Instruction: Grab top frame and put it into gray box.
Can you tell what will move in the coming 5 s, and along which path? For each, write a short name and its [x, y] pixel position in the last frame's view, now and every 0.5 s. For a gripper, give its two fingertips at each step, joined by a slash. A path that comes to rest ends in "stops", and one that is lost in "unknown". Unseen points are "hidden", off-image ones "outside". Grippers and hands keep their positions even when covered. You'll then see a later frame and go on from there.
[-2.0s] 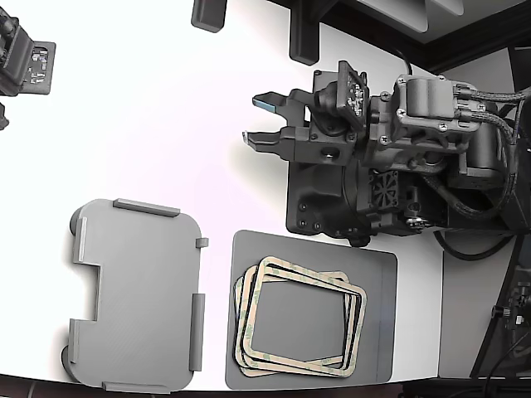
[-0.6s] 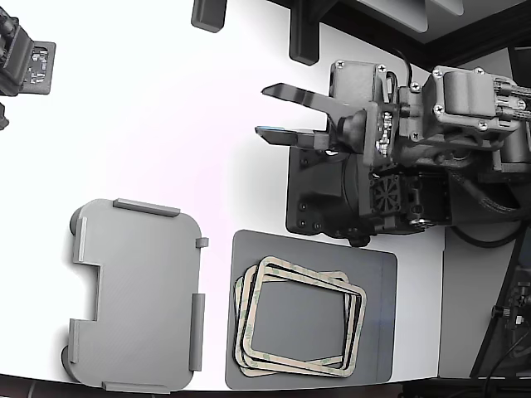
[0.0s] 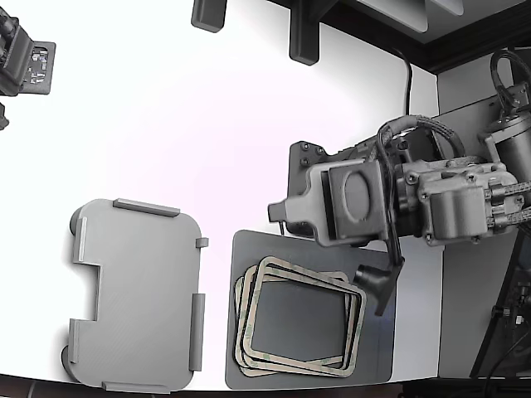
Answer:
black robot gripper: [269, 213]/[280, 227] [302, 324]/[308, 300] [323, 376]/[330, 345] [329, 387]/[334, 359] [329, 387]/[332, 363] [323, 381]/[326, 362] [322, 379]/[324, 362] [321, 379]/[324, 362] [320, 378]/[323, 363] [318, 377]/[321, 362] [317, 375]/[320, 362]

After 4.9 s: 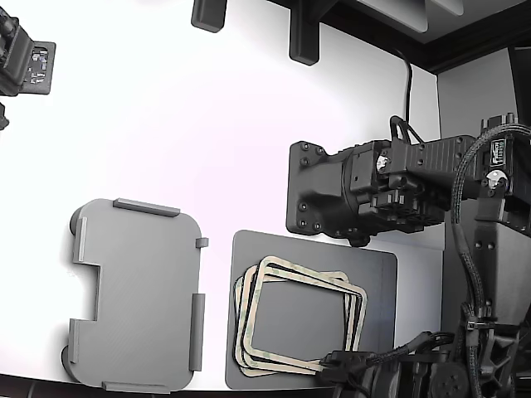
beige rectangular frame: [305, 317] [311, 313] [321, 335] [308, 352] [261, 361] [223, 345] [187, 324] [151, 303] [148, 300] [144, 296] [143, 294]
black robot gripper: [317, 376]/[319, 362] [318, 375]/[320, 362] [335, 389]/[336, 380] [317, 371]/[318, 369] [245, 304]/[247, 316] [221, 285]/[223, 293] [209, 278]/[212, 277] [197, 270]/[200, 262] [194, 268]/[197, 261] [190, 266]/[193, 259] [189, 264]/[192, 257]

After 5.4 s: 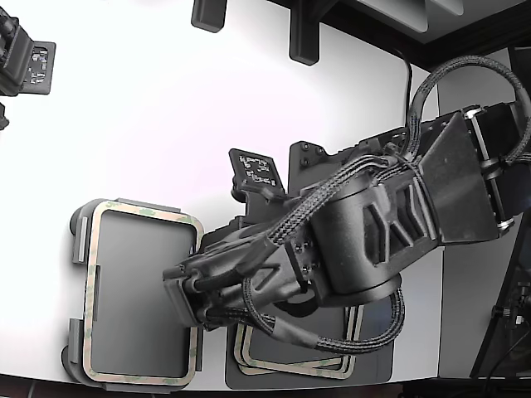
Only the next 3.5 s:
black robot gripper: [190, 262]/[193, 255] [189, 262]/[192, 255] [188, 261]/[191, 255] [187, 261]/[190, 255] [185, 262]/[189, 254] [168, 249]/[166, 240] [173, 181]/[161, 187] [202, 100]/[187, 128]

